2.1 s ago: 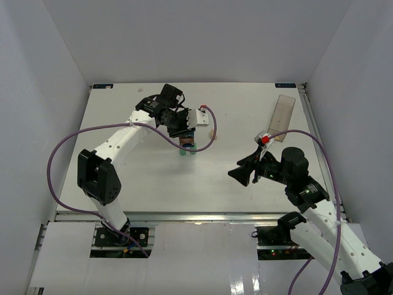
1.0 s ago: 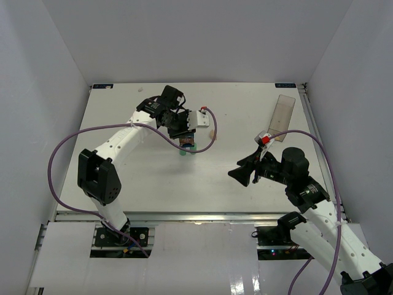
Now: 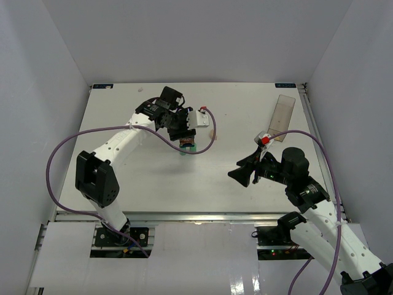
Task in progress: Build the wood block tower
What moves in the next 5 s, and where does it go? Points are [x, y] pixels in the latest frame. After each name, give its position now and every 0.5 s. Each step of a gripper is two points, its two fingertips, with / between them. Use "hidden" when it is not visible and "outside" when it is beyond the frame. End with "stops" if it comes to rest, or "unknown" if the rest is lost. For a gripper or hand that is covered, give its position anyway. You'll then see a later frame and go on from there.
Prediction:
robot's left gripper: [183, 125]/[185, 137] [183, 125]/[184, 138] [179, 114]/[180, 117] [173, 140]/[173, 140] [151, 142]/[151, 142] stops
robot's right gripper: [228, 173]/[236, 163] [228, 173]/[236, 163] [227, 165]/[234, 159] [213, 144]/[223, 137] [194, 136]/[205, 123] [188, 138]/[198, 124] stops

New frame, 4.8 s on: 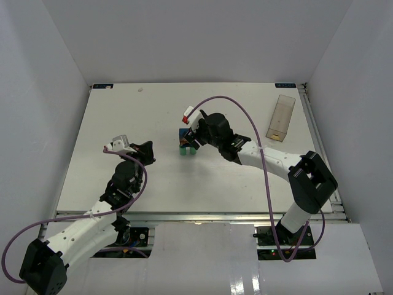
robot's right gripper: [187, 137]/[197, 123] [186, 135]/[196, 122] [186, 135]/[196, 122] [188, 137]/[198, 124] [190, 137]/[200, 124] [192, 136]/[202, 123] [192, 136]/[203, 123] [192, 136]/[203, 124] [201, 136]/[212, 125] [198, 131]/[210, 121] [196, 132]/[208, 123]

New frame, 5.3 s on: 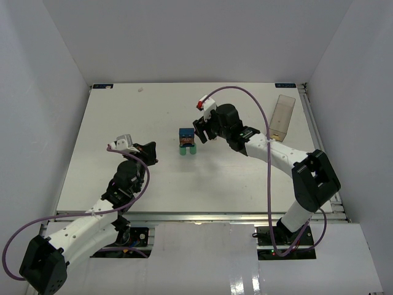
tan triangular wooden block: [213, 135] [213, 135] [213, 135] [213, 134] [211, 133] [200, 127] [200, 127] [200, 127] [200, 127] [205, 135] [219, 159]
robot's left gripper: [154, 142]/[154, 142] [154, 142]/[154, 142] [157, 144]/[157, 144] [157, 144]/[174, 143] [157, 143]/[174, 142] [157, 143]/[174, 142] [154, 142]/[171, 140] [152, 142]/[169, 141] [152, 142]/[169, 140] [158, 142]/[174, 143] [164, 142]/[178, 146]
robot's right gripper: [196, 132]/[207, 122] [195, 131]/[206, 121] [209, 125]/[222, 118] [211, 137]/[217, 133] [211, 134]/[213, 133] [220, 142]/[221, 142] [202, 121]/[212, 118] [192, 127]/[204, 123] [195, 129]/[204, 126] [205, 135]/[210, 133] [217, 162]/[221, 162]

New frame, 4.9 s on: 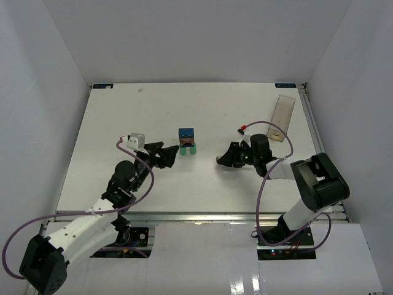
tan triangular wooden block: [219, 159] [218, 160] [214, 168] [210, 171] [210, 173] [210, 174] [210, 174] [210, 173] [208, 166] [195, 179] [194, 188]
robot's left gripper: [163, 142]/[178, 145] [188, 152]/[195, 162] [207, 167]/[207, 179] [212, 168]/[212, 181] [213, 170]/[213, 181] [211, 168]/[211, 180] [212, 168]/[212, 181] [212, 170]/[212, 177] [209, 156]/[212, 162] [196, 172]/[201, 176] [196, 184]/[201, 188]
robot's right gripper: [218, 160]/[222, 160] [215, 164]/[217, 158] [210, 174]/[211, 167] [210, 174]/[210, 166] [207, 178]/[207, 170] [207, 179]/[207, 172] [207, 179]/[207, 172] [207, 180]/[207, 172] [211, 173]/[217, 161] [225, 166]/[237, 158] [230, 163]/[244, 157]

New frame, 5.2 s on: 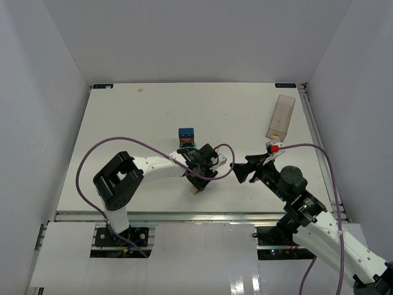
tan triangular wooden block: [195, 190] [195, 190] [195, 190] [195, 190] [195, 190] [196, 191] [195, 188] [191, 179] [190, 159] [189, 139] [188, 128]
robot's left gripper: [198, 184]/[203, 189] [198, 163]/[210, 172] [150, 147]/[165, 148] [146, 152]/[160, 153] [139, 153]/[153, 153] [137, 153]/[150, 153] [138, 154]/[151, 154] [138, 154]/[151, 154] [139, 155]/[152, 154] stops
robot's right gripper: [230, 164]/[244, 157] [223, 160]/[236, 148] [202, 173]/[203, 157] [198, 186]/[195, 172] [198, 194]/[193, 181] [196, 194]/[192, 183] [195, 191]/[193, 184] [191, 180]/[190, 174] [186, 121]/[186, 113] [188, 127]/[189, 121] [188, 131]/[188, 124]

